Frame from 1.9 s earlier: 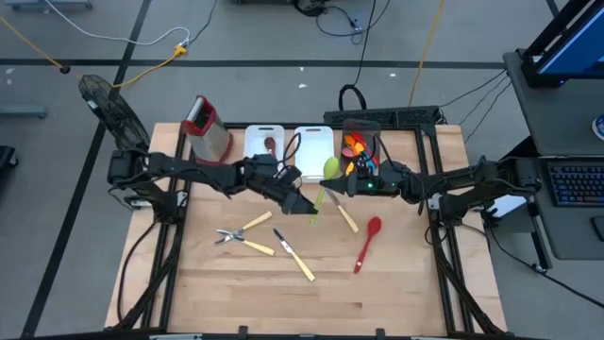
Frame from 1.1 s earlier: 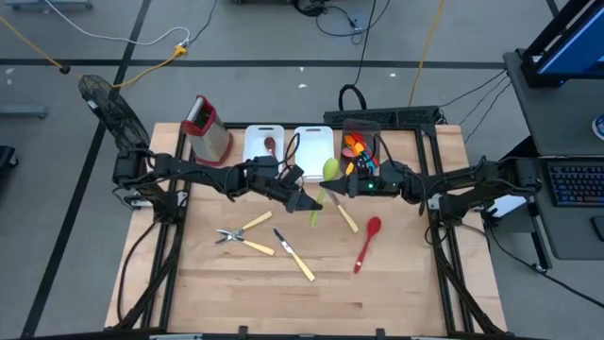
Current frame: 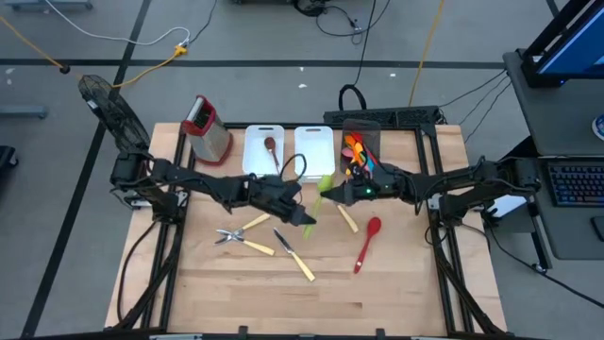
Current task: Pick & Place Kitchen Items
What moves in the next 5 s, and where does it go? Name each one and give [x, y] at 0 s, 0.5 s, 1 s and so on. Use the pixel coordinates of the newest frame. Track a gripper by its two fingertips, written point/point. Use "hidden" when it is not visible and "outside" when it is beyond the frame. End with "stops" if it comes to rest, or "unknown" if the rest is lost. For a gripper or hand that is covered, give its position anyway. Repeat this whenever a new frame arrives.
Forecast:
green spoon: [317, 206] [302, 230] [292, 195] [273, 166] [266, 159] stops
robot's left gripper: [315, 222]/[316, 223] [302, 245]/[303, 245] [298, 208]/[299, 207] [278, 177]/[280, 176] [281, 170]/[282, 169] [283, 172]/[284, 171] [276, 167]/[278, 165] [273, 167]/[279, 160] [284, 167]/[290, 160] [287, 192]/[293, 193] [262, 193]/[269, 199]
robot's right gripper: [320, 193]/[322, 192] [321, 200]/[324, 197] [332, 202]/[329, 195] [342, 201]/[336, 195] [342, 201]/[336, 195] [341, 203]/[337, 197] [341, 203]/[337, 197] [341, 203]/[337, 197] [341, 203]/[337, 197] [341, 205]/[337, 198] [335, 206]/[335, 197]

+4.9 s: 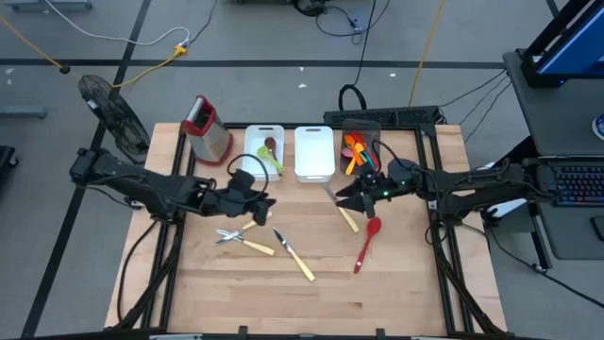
red spoon: [368, 244] [368, 244] [368, 244] [368, 244] [368, 244] [368, 244] [369, 244] [370, 246] [360, 235] [347, 220] [333, 213]
robot's left gripper: [270, 194]/[278, 200] [239, 193]/[244, 200] [234, 199]/[236, 206] [234, 199]/[236, 207] [233, 195]/[236, 204] [234, 198]/[236, 207] [234, 199]/[236, 208] [234, 199]/[236, 208] [234, 199]/[236, 209] [234, 202]/[236, 211] [242, 208]/[242, 216]
robot's right gripper: [336, 203]/[336, 195] [338, 222]/[339, 212] [361, 259]/[369, 257] [367, 246]/[379, 249] [368, 237]/[381, 242] [362, 237]/[375, 244] [373, 235]/[386, 240] [386, 234]/[387, 235] [380, 235]/[381, 235] [352, 216]/[353, 216] [326, 199]/[326, 200]

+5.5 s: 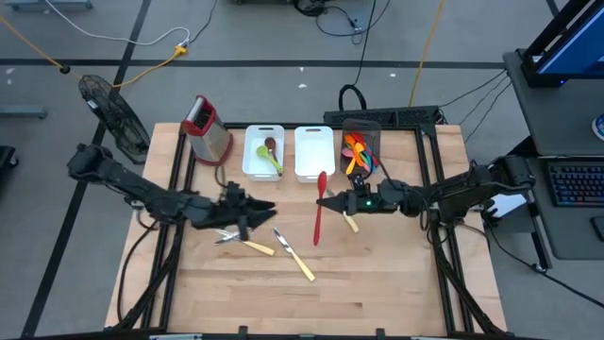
red spoon: [319, 207] [322, 208] [324, 205] [325, 203] [325, 202] [324, 203] [314, 209] [288, 193] [271, 171] [267, 161] [265, 154]
robot's left gripper: [275, 204]/[276, 212] [312, 204]/[316, 214] [322, 211]/[327, 218] [343, 214]/[346, 222] [339, 223]/[341, 226] [339, 220]/[340, 221] [326, 228]/[328, 229] [300, 213]/[301, 213] [279, 191]/[280, 190] [274, 182]/[275, 182] [277, 173]/[278, 172]

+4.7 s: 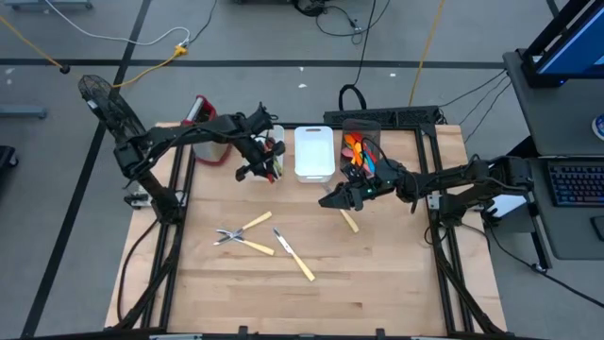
robot's left gripper: [275, 180]/[276, 179] [276, 173]/[277, 171] [272, 169]/[276, 166] [270, 169]/[278, 163] [266, 162]/[273, 158] [268, 191]/[276, 189] [267, 215]/[275, 212] [271, 240]/[280, 238] [260, 247]/[270, 245] [254, 221]/[262, 226] [253, 217]/[260, 224]

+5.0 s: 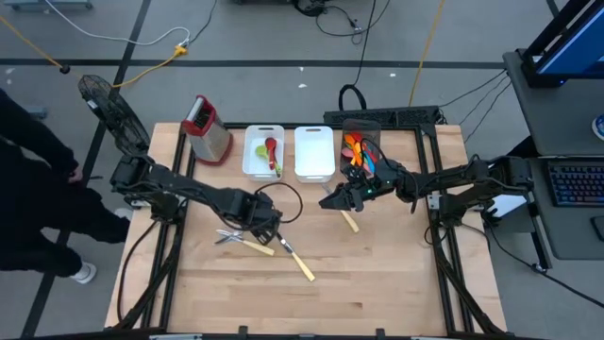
knife with cream handle: [244, 228] [244, 228] [244, 228] [245, 229] [245, 230] [245, 229] [244, 228] [243, 229] [250, 227] [261, 226] [272, 226]
robot's left gripper: [253, 217]/[260, 224] [249, 218]/[258, 229] [246, 221]/[254, 232] [249, 224]/[249, 225] [249, 223]/[250, 224] [250, 222]/[251, 223] [249, 222]/[250, 223] [248, 224]/[249, 225] [254, 222]/[255, 224] [267, 221]/[268, 223] [281, 219]/[282, 220]
robot's right gripper: [321, 205]/[319, 203] [321, 205]/[319, 203] [319, 200]/[318, 199] [319, 198]/[317, 197] [318, 197]/[317, 195] [318, 197]/[317, 195] [318, 197]/[317, 196] [318, 197]/[317, 196] [318, 197]/[317, 196] [320, 203]/[318, 199] [330, 228]/[322, 218]

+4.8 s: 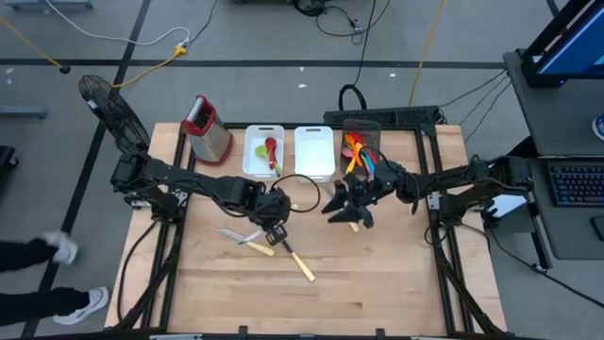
knife with cream handle: [269, 225] [278, 227] [284, 230] [289, 235] [294, 236] [298, 234] [301, 229] [302, 223] [304, 219] [308, 217] [330, 202]
robot's left gripper: [276, 220]/[277, 221] [284, 219]/[285, 220] [293, 222]/[294, 223] [297, 226]/[298, 227] [302, 225]/[303, 226] [309, 221]/[310, 221] [309, 220]/[310, 221] [311, 214]/[312, 214] [311, 209]/[313, 209] [308, 193]/[316, 196] [292, 182]/[301, 189]
robot's right gripper: [327, 219]/[322, 211] [324, 229]/[319, 216] [317, 226]/[314, 213] [316, 222]/[313, 209] [316, 214]/[314, 203] [316, 209]/[314, 199] [310, 210]/[307, 201] [310, 201]/[309, 197] [313, 201]/[313, 199] [320, 203]/[319, 201] [342, 197]/[342, 194]

